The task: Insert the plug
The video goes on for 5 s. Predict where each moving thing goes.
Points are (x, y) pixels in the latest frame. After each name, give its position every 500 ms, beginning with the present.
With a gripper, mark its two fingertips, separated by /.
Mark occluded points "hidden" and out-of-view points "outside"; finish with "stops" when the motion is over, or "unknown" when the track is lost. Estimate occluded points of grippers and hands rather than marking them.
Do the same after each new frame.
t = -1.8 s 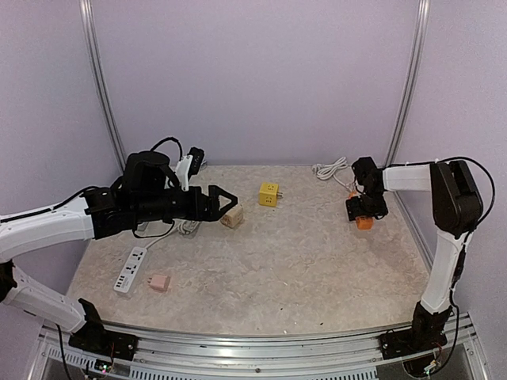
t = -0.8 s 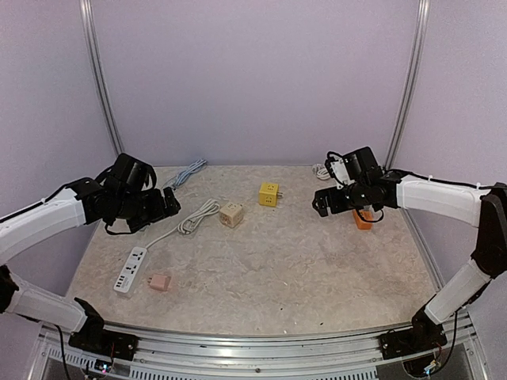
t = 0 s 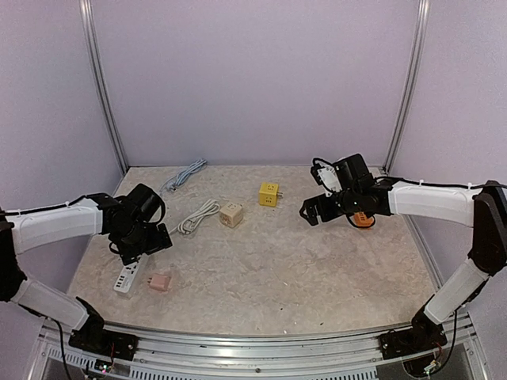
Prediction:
white power strip: (131, 269) (131, 269) (132, 268) (141, 260) (173, 238) (183, 238) (178, 240) (172, 241) stops
pink charger plug: (159, 283) (159, 283) (159, 283) (163, 282) (183, 281) stops
robot's left gripper: (138, 258)/(167, 245) (121, 267)/(150, 256) (121, 270)/(149, 259) (130, 266)/(151, 259) (169, 238)/(183, 233) (178, 235)/(192, 232) (169, 239)/(193, 238) (153, 240)/(180, 238) (191, 196)/(219, 196) (215, 195)/(240, 203) (219, 204)/(241, 212)
robot's right gripper: (300, 213)/(326, 204) (297, 219)/(322, 209) (296, 220)/(322, 209) (295, 216)/(320, 206) (295, 216)/(321, 206) (294, 218)/(319, 207) (282, 223)/(307, 209) (282, 224)/(307, 210) (283, 224)/(307, 210) (299, 214)/(325, 200) (301, 217)/(327, 203)

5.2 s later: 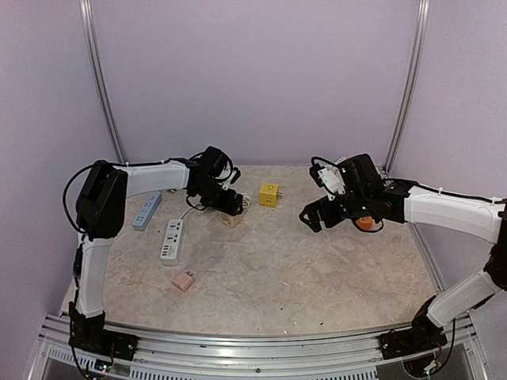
beige cube adapter: (231, 215) (239, 208) (246, 201) (254, 195) (260, 196) (265, 197) (264, 199) (263, 200) (268, 207) (278, 226) (280, 231)
robot's left gripper: (222, 206)/(242, 212) (229, 209)/(242, 212) (233, 201)/(245, 201) (246, 188)/(253, 189) (257, 184)/(258, 191) (259, 184)/(260, 192) (261, 182)/(261, 191) (262, 182)/(263, 190) (238, 173)/(242, 186) (261, 192)/(264, 212) (277, 214)/(280, 232)
robot's right gripper: (301, 217)/(327, 203) (301, 217)/(326, 203) (291, 218)/(311, 201) (280, 217)/(291, 195) (277, 216)/(280, 194) (271, 214)/(269, 195) (267, 215)/(263, 198) (264, 208)/(260, 197) (265, 217)/(266, 205) (278, 242)/(279, 228) (280, 246)/(279, 232)

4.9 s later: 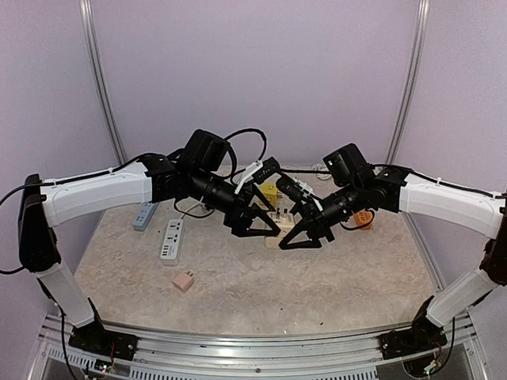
beige cube adapter: (280, 230) (281, 232) (268, 216) (268, 194) (278, 191) (286, 189) (287, 187) (283, 191) (286, 212) (288, 217) (288, 219)
robot's left gripper: (275, 214)/(278, 233) (280, 220)/(281, 232) (265, 205)/(267, 214) (262, 178)/(265, 187) (273, 174)/(273, 189) (277, 178)/(277, 193) (279, 178)/(279, 192) (268, 175)/(267, 201) (263, 178)/(262, 207) (280, 205)/(279, 229) (283, 210)/(282, 223)
robot's right gripper: (280, 246)/(279, 231) (282, 247)/(281, 233) (293, 228)/(293, 199) (299, 208)/(301, 181) (298, 191)/(298, 168) (295, 204)/(288, 182) (292, 203)/(286, 187) (284, 200)/(281, 187) (291, 224)/(289, 211) (293, 227)/(291, 213) (294, 230)/(290, 216)

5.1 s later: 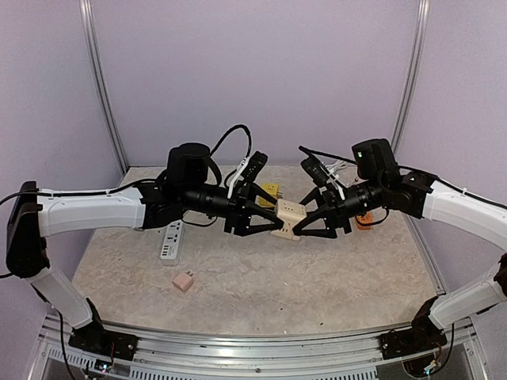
beige cube adapter: (288, 219) (287, 220) (287, 212) (287, 209) (299, 202) (312, 195) (325, 188) (325, 191) (324, 192) (322, 191) (315, 193)
yellow cube adapter: (269, 194) (269, 194) (269, 194) (269, 194) (269, 194) (269, 194) (269, 194) (270, 194) (263, 192) (249, 190) hidden
robot's left gripper: (283, 210)/(282, 224) (280, 211)/(280, 227) (280, 202)/(280, 219) (279, 200)/(280, 214) (258, 164)/(278, 176) (253, 177)/(278, 187) (253, 191)/(278, 199) (259, 190)/(282, 194) (262, 191)/(277, 193) (235, 182)/(251, 184) (165, 200)/(184, 197)
robot's right gripper: (294, 230)/(291, 216) (293, 233)/(289, 208) (288, 224)/(282, 204) (286, 220)/(282, 207) (307, 197)/(310, 185) (321, 189)/(329, 178) (321, 194)/(329, 185) (320, 199)/(327, 191) (320, 200)/(326, 191) (318, 197)/(324, 188) (311, 200)/(315, 191)

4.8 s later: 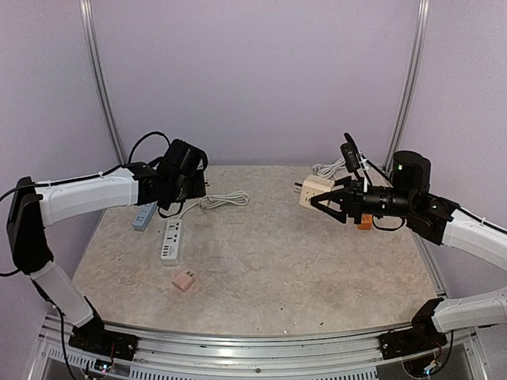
white power strip: (172, 241) (172, 241) (172, 241) (172, 241) (172, 241) (172, 241) (172, 241) (172, 241) (181, 238) (205, 235) (234, 233)
yellow cube adapter: hidden (146, 230) (145, 241) stops
robot's left gripper: (182, 185)/(201, 182) (135, 227)/(153, 221) (135, 242)/(152, 237) (132, 245)/(157, 235) (146, 226)/(176, 214) (165, 232)/(194, 225) (165, 233)/(194, 226) (164, 235)/(189, 229) (170, 236)/(186, 232) (209, 217)/(223, 215) (260, 222)/(274, 221)
robot's right gripper: (313, 200)/(318, 191) (310, 199)/(314, 190) (309, 203)/(312, 193) (309, 202)/(313, 193) (306, 202)/(310, 194) (311, 199)/(315, 189) (307, 202)/(312, 194) (307, 203)/(311, 195) (306, 203)/(311, 195) (308, 198)/(314, 189) (319, 190)/(325, 181)

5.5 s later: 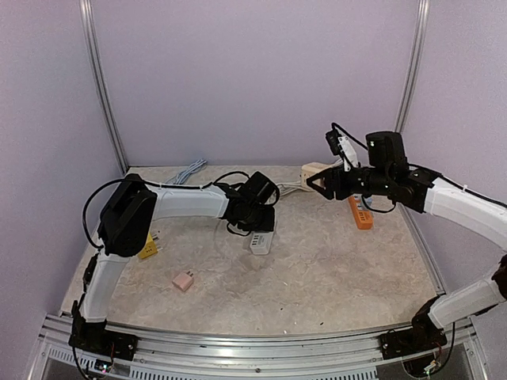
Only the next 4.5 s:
white power strip: (264, 231) (263, 233) (263, 233) (264, 233) (264, 233) (265, 233) (268, 229) (272, 220) stops
beige cube adapter: (316, 177) hidden hidden hidden hidden hidden (347, 160) (341, 172) (333, 182) (321, 183)
robot's left gripper: (258, 226)/(273, 226) (249, 231)/(275, 231) (231, 223)/(261, 219) (224, 234)/(256, 233) (242, 222)/(272, 223) (252, 224)/(278, 226) (263, 219)/(277, 219) (267, 207)/(282, 205) (258, 205)/(285, 202) (242, 216)/(270, 219)
robot's right gripper: (309, 181)/(322, 176) (301, 201)/(315, 198) (299, 194)/(312, 190) (293, 175)/(306, 172) (323, 145)/(339, 143) (329, 166)/(345, 163) (339, 164)/(356, 161) (336, 170)/(353, 166) (327, 191)/(343, 184) (314, 194)/(327, 184)

